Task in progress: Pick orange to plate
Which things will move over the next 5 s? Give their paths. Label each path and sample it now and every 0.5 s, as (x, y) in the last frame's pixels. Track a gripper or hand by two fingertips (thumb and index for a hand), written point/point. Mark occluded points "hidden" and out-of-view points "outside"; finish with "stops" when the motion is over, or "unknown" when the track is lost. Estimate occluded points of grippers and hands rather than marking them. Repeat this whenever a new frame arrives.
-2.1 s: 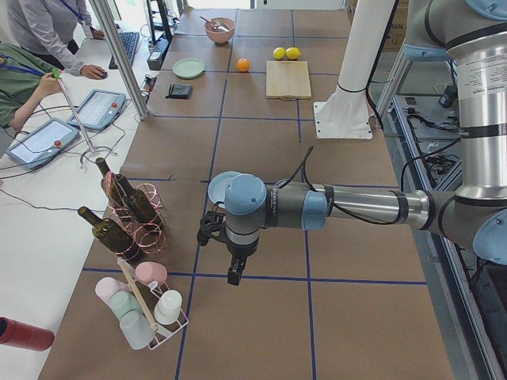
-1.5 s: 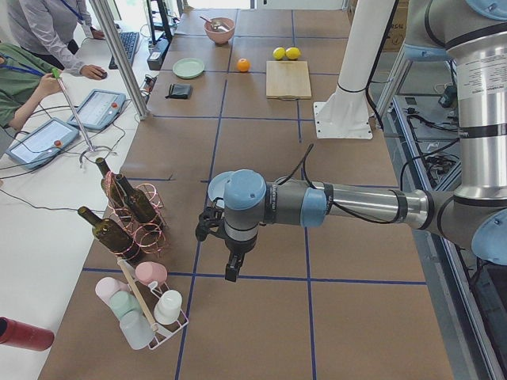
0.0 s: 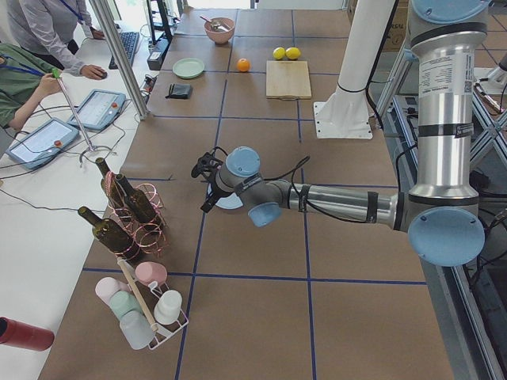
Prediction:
light blue plate: (228, 190) (228, 190) (228, 190) (228, 190) (228, 190) (226, 172) (225, 149) (238, 127) (247, 115) stops
robot's left gripper: (205, 207)/(219, 188) (223, 209)/(226, 194) (226, 214)/(228, 204) (226, 214)/(227, 205) (227, 212)/(228, 207) (227, 197)/(227, 197) (220, 161)/(220, 160) (235, 131)/(235, 130) (243, 128)/(244, 127) (243, 130)/(245, 122) (228, 134)/(236, 119)

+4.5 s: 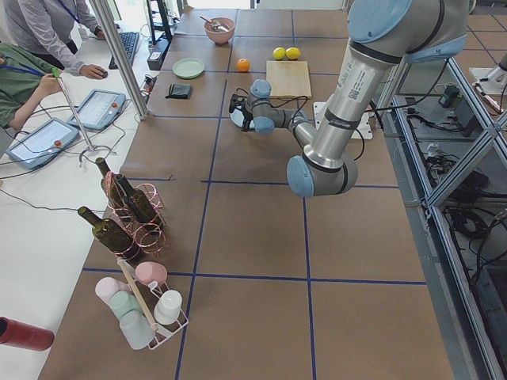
robot's left gripper: (243, 130)/(245, 122) (229, 134)/(237, 119) (192, 153)/(207, 140) (180, 230)/(198, 210) (210, 277)/(221, 248) stops
robot's right gripper: (258, 3)/outside (255, 2)/outside (254, 3)/outside (253, 6)/(247, 1) (250, 16)/(245, 10) (247, 38)/(244, 30) (243, 57)/(241, 49) (241, 64)/(239, 55) (242, 67)/(240, 58) (244, 71)/(241, 62) (241, 73)/(239, 66)

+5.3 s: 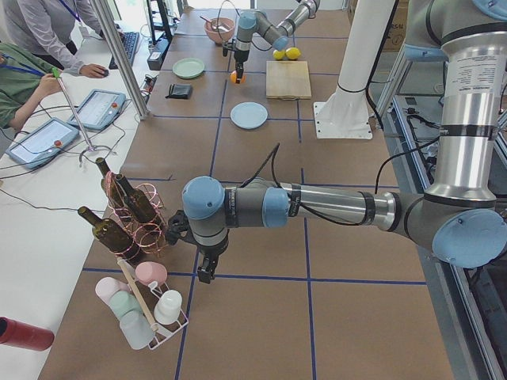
orange: (237, 77) (241, 97) (244, 112) stops
grey-shirted person's left hand: (100, 66)/(108, 71) (103, 52)/(110, 57) (103, 48)/(110, 52) (97, 63)/(104, 66) (97, 65)/(105, 69) stops
robot's right gripper: (237, 82)/(236, 75) (237, 104)/(238, 95) (242, 119)/(244, 109) (244, 119)/(246, 108) (241, 105)/(243, 94) (231, 64)/(230, 55) (234, 29)/(229, 21) (251, 11)/(247, 3) (263, 5)/outside stops

